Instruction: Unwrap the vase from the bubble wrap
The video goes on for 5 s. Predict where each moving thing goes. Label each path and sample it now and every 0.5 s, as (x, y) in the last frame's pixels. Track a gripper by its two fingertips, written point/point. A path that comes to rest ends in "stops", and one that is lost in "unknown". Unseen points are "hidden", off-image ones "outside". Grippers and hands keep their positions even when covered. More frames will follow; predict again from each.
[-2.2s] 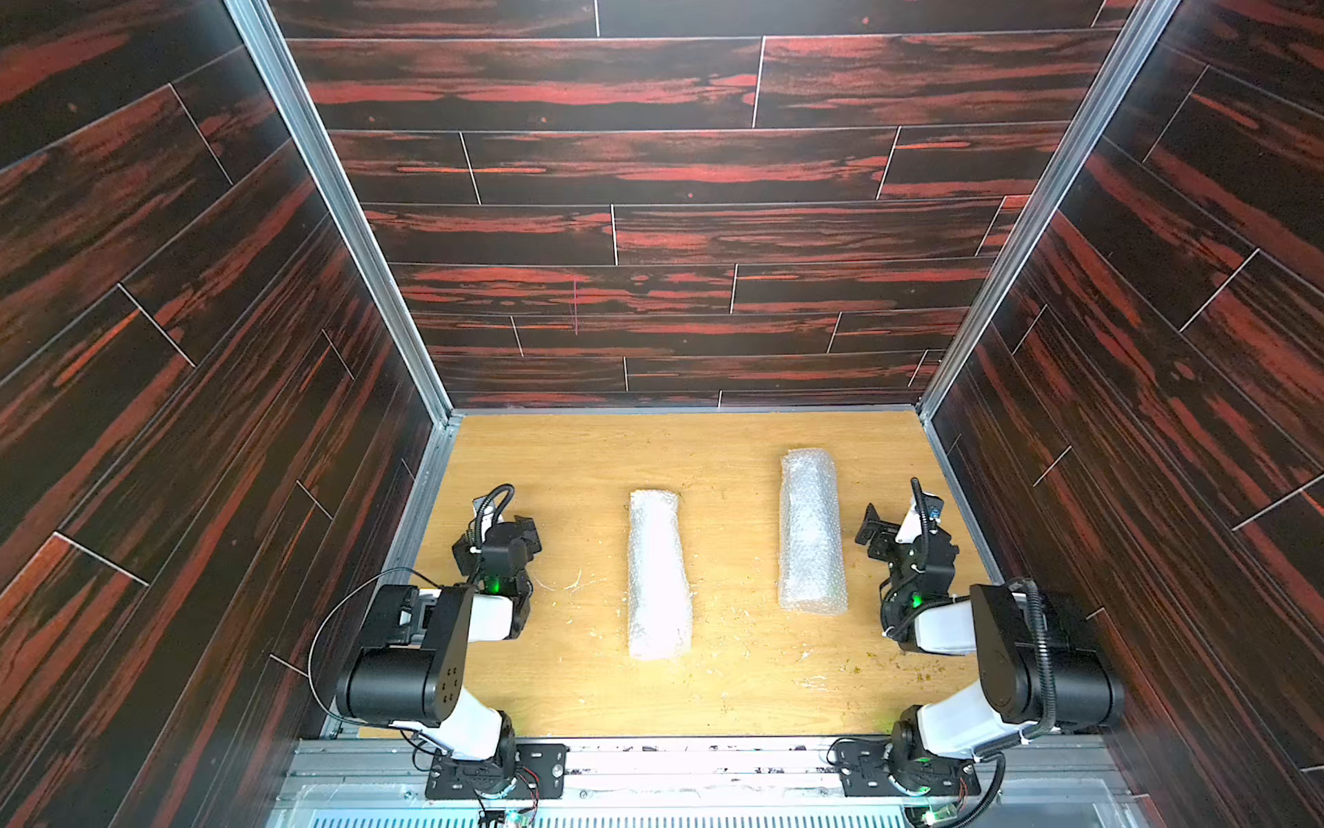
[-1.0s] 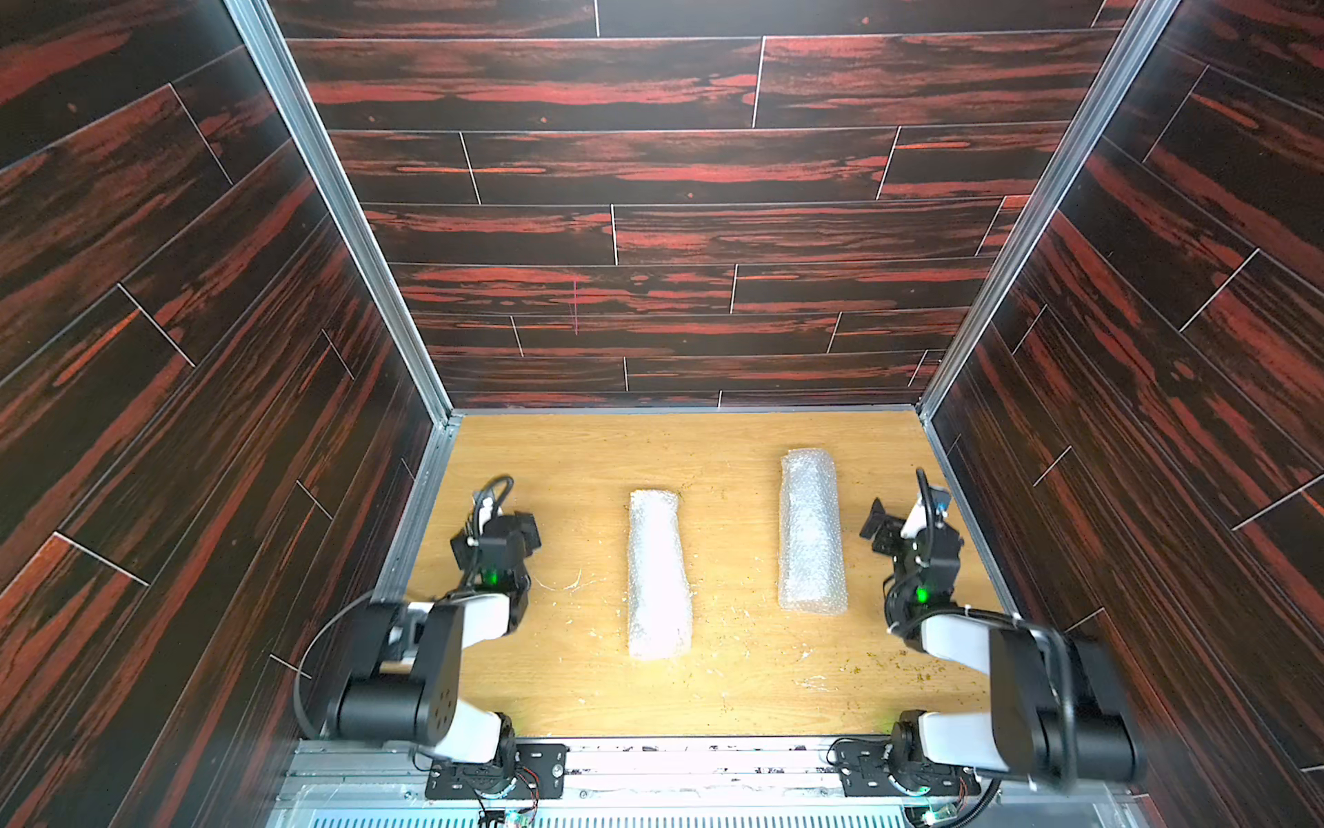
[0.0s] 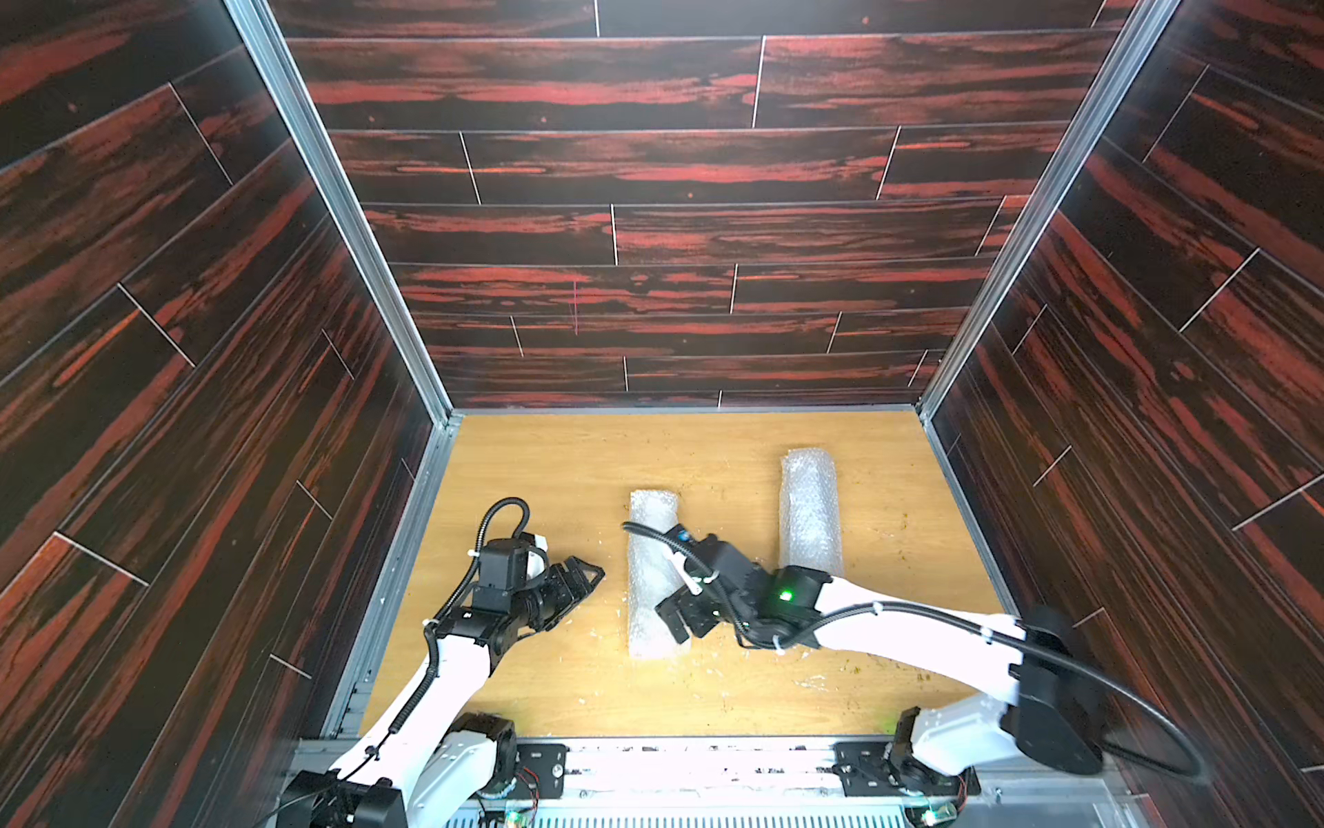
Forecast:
bubble wrap sheet: (658, 575) (658, 575) (659, 575) (662, 575) (666, 576) (669, 578) (671, 579) (673, 585) (674, 590) (681, 592) (688, 590)
robot's left gripper: (576, 597)/(602, 573) (582, 619)/(607, 592) (615, 624)/(640, 602) (629, 619)/(653, 599) (636, 608)/(664, 588) (641, 629)/(673, 611) (673, 616)/(674, 615) (649, 626)/(650, 626) (635, 622)/(636, 622) (641, 617)/(657, 613) (654, 612)/(670, 609)
robot's right gripper: (658, 610)/(700, 576) (638, 630)/(677, 590) (650, 615)/(673, 594) (674, 601)/(676, 600) (682, 599)/(683, 598) (682, 599)/(683, 598) (685, 601)/(686, 601) (693, 580)/(693, 580) (719, 595)/(726, 592) (701, 555)/(729, 544) (686, 558)/(713, 545)

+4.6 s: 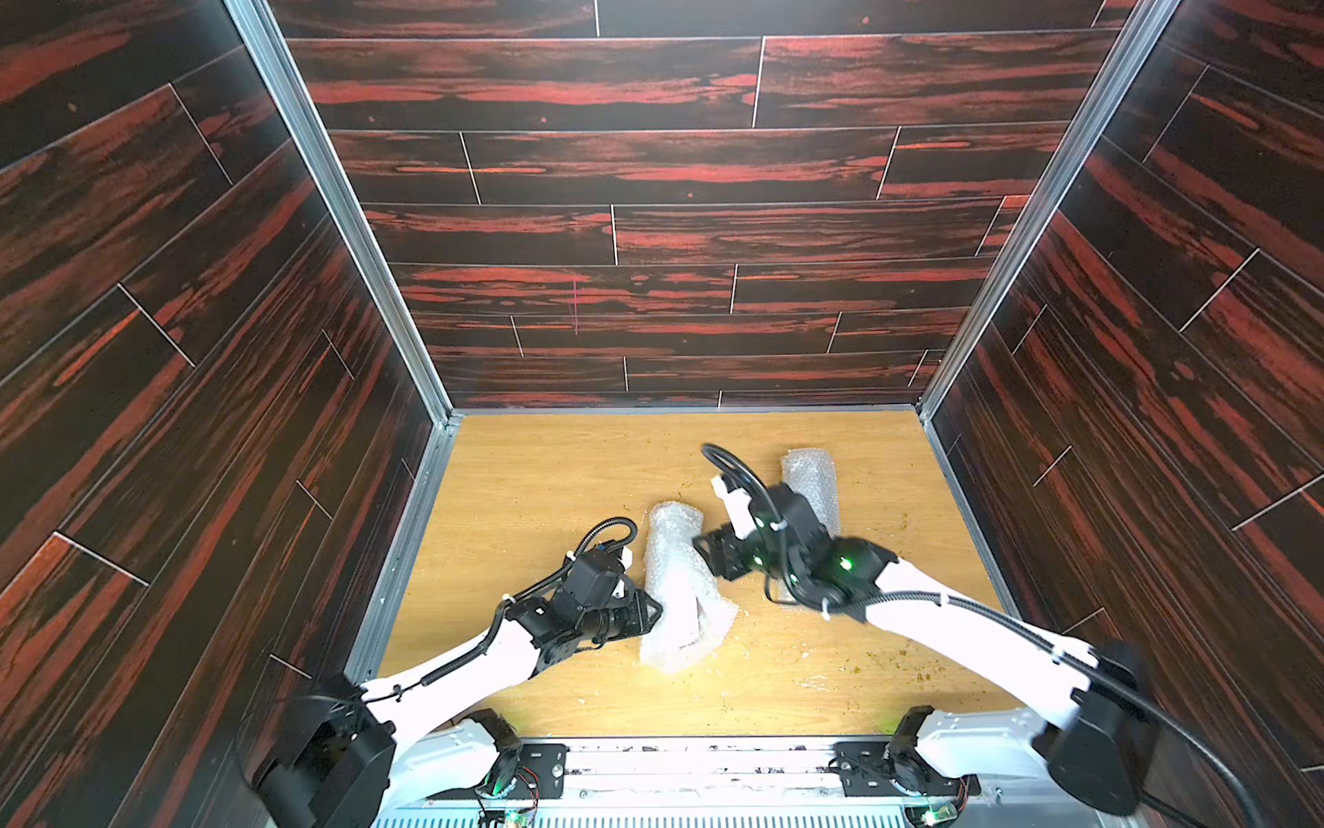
robot's left gripper: (646, 614)/(662, 610) (655, 611)/(671, 608) (652, 613)/(673, 609) (632, 567)/(670, 558) (657, 570)/(687, 562) (666, 562)/(691, 556) stops
robot's right gripper: (693, 542)/(721, 530) (688, 562)/(716, 549) (695, 565)/(712, 557) (696, 559)/(706, 555) (699, 557)/(701, 557) (723, 552)/(724, 551) (743, 555)/(745, 555) (728, 532)/(757, 524) (708, 538)/(735, 525) (708, 538)/(729, 526) (721, 529)/(722, 528)

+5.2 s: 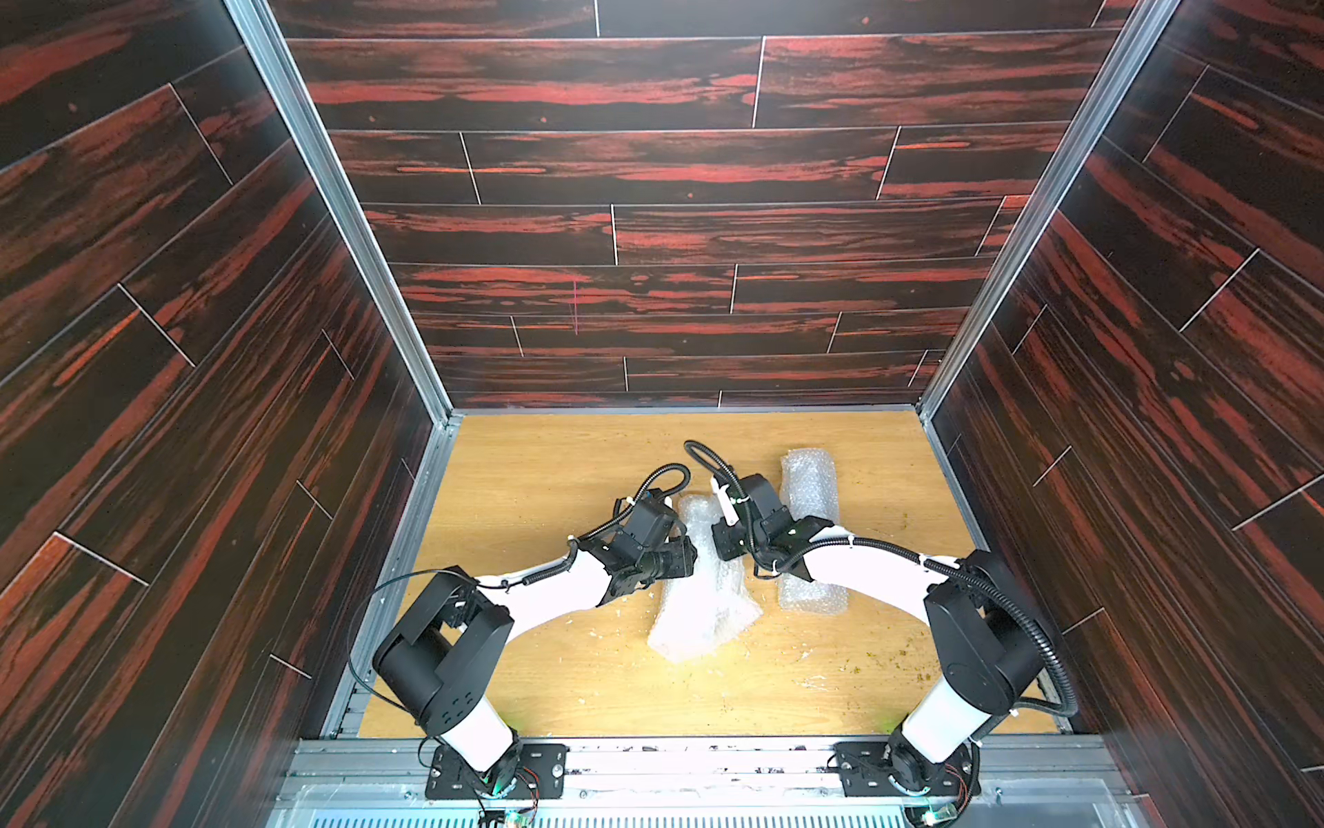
bubble wrap sheet: (701, 582) (699, 580) (697, 578) (713, 569) (716, 569) (735, 572) (738, 573) (735, 574) (730, 576) (721, 580) (713, 583)
robot's left gripper: (668, 558)/(693, 556) (668, 558)/(693, 556) (669, 558)/(695, 557) (646, 579)/(673, 578) (623, 601)/(652, 600) (601, 558)/(642, 554) (652, 517)/(691, 510) (651, 528)/(689, 520) stops
robot's right gripper: (721, 526)/(722, 525) (721, 522)/(722, 522) (729, 523)/(730, 523) (750, 499)/(751, 499) (753, 496)/(757, 497) (759, 469)/(780, 470) (780, 495)/(828, 492) (772, 531)/(815, 524) stops

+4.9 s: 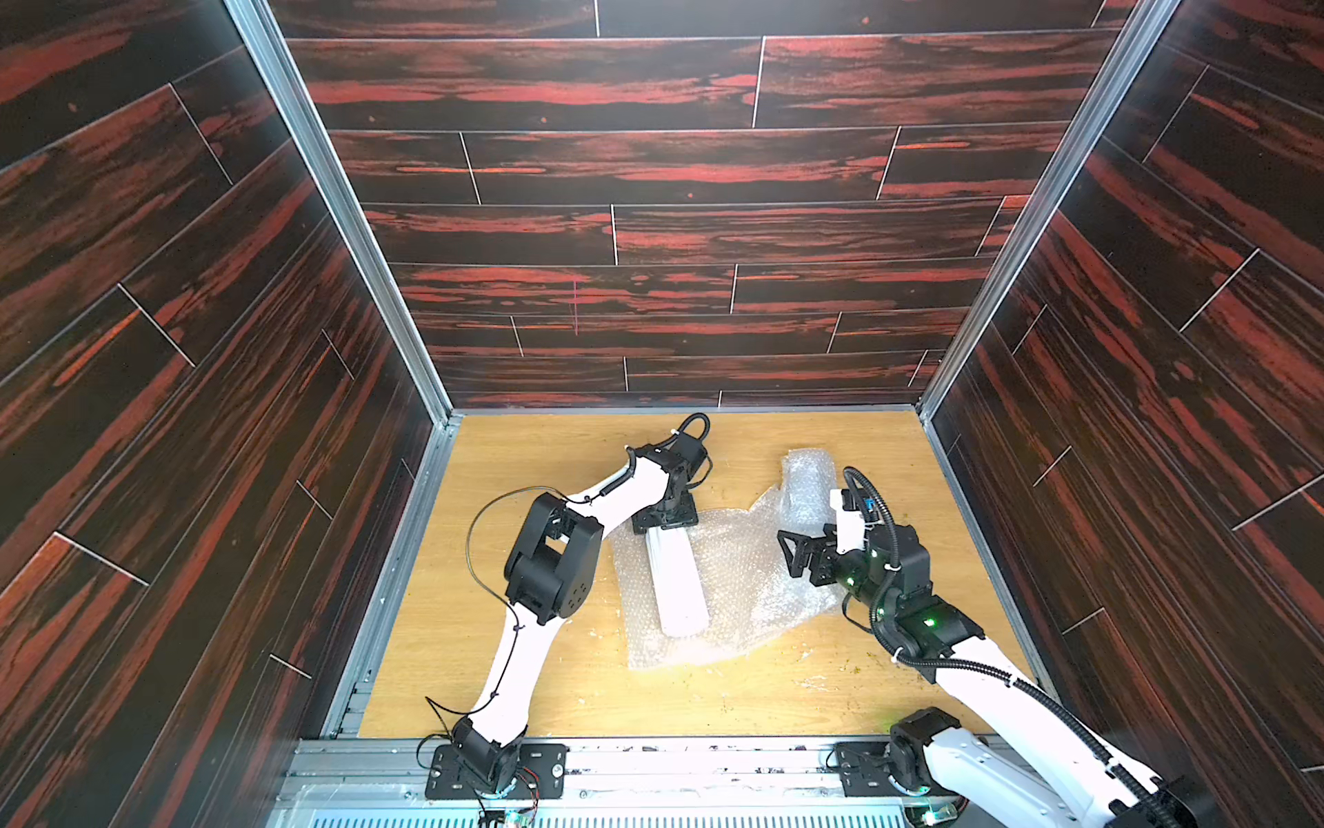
white vase: (674, 569) (658, 569) (625, 553) (630, 511) (634, 470) (639, 428) (631, 433) stops
bubble wrap sheet: (716, 582) (703, 588) (685, 592) stops
robot's left gripper: (645, 529)/(681, 523) (634, 525)/(669, 524) (612, 484)/(650, 487) (614, 418)/(652, 420) (624, 372)/(659, 371) (615, 377)/(650, 373) (609, 387)/(644, 383) (605, 398)/(645, 395) (603, 405)/(650, 403) stops
robot's right gripper: (779, 534)/(823, 527) (779, 537)/(824, 531) (764, 537)/(804, 534) (755, 537)/(792, 536) (748, 532)/(786, 533) (736, 523)/(774, 523) (733, 519)/(773, 518) (739, 512)/(779, 511) stops

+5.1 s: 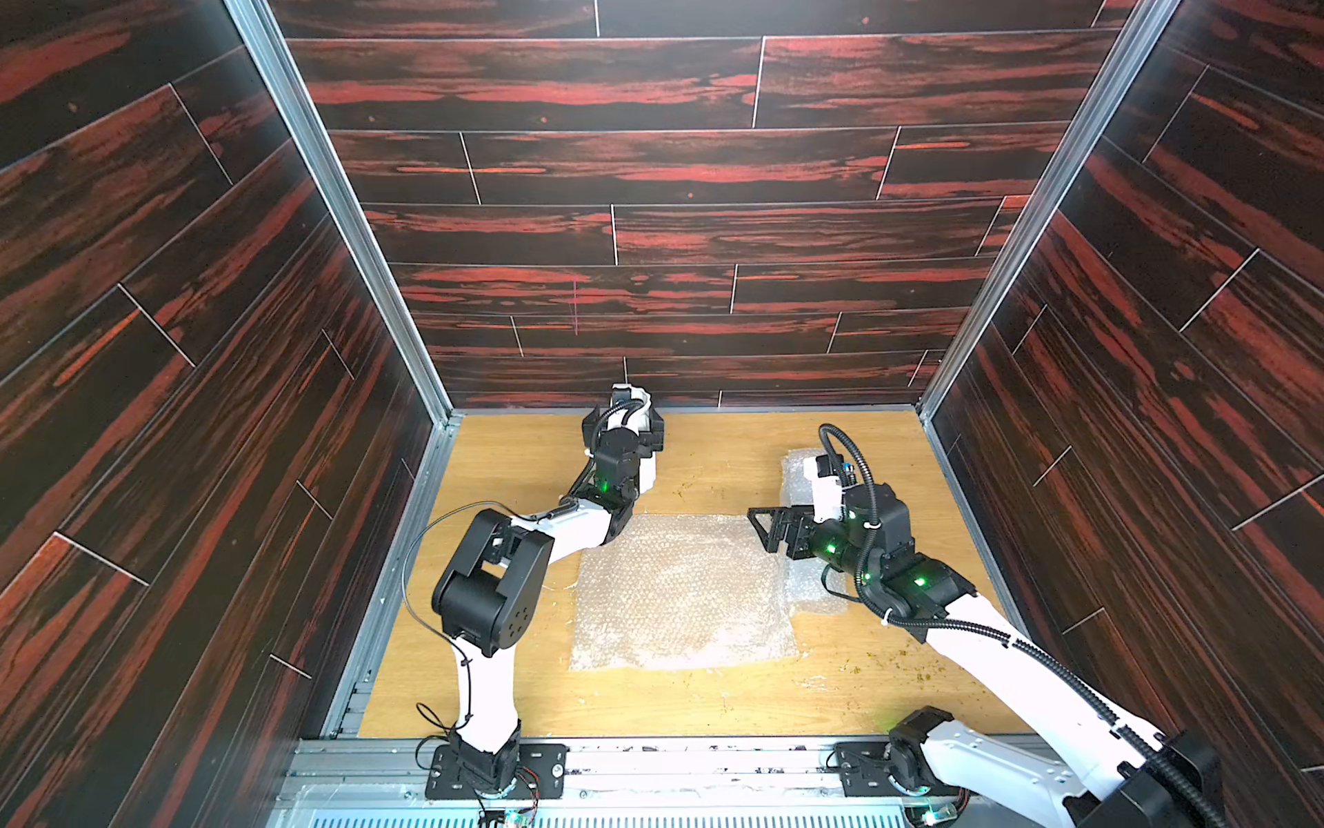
bubble wrap sheet: (685, 592) (685, 592) (685, 592) (666, 594) (620, 599) (574, 603) (555, 603) (552, 602) (537, 606) (518, 611) (511, 613)
robot's left gripper: (598, 407)/(648, 407) (598, 410)/(649, 412) (600, 430)/(653, 434) (609, 517)/(656, 507) (638, 571)/(681, 558) (530, 599)/(575, 579) (482, 595)/(524, 577) (552, 607)/(592, 586) (524, 608)/(563, 585) (532, 579)/(574, 558) (708, 513)/(745, 498)
robot's right gripper: (749, 513)/(790, 510) (751, 513)/(792, 510) (760, 518)/(803, 512) (772, 518)/(819, 509) (778, 534)/(825, 525) (777, 535)/(825, 524) (801, 525)/(854, 512) (807, 517)/(859, 516) (810, 503)/(862, 505) (843, 484)/(888, 500) (859, 485)/(886, 513)

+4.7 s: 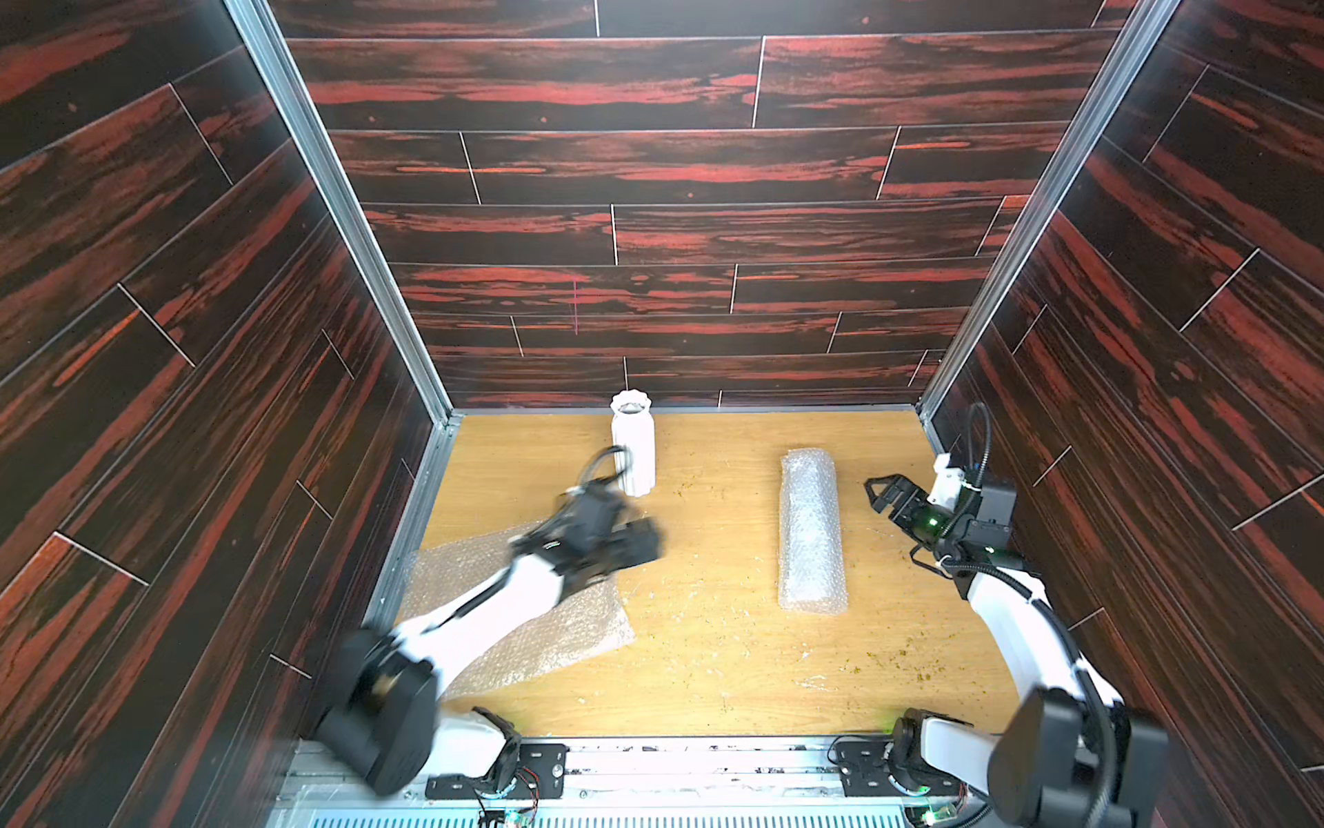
greyish bubble-wrapped bundle: (811, 530) (811, 530) (812, 531) (811, 532) (804, 538) (790, 560) (772, 596) stops
robot's left gripper: (620, 549)/(662, 536) (728, 511)/(762, 493) (781, 504)/(810, 485) (786, 509)/(813, 490) (782, 515)/(803, 501) (759, 544)/(781, 531) (725, 587)/(756, 579) (695, 565)/(718, 549) (714, 552)/(728, 536) (726, 544)/(736, 530) (731, 538)/(736, 529)
robot's right gripper: (867, 482)/(901, 508) (852, 489)/(877, 517) (836, 491)/(858, 519) (821, 496)/(843, 521) (815, 507)/(833, 526) (792, 530)/(809, 545) (781, 556)/(802, 569) (774, 560)/(814, 563) (771, 563)/(801, 564) stops

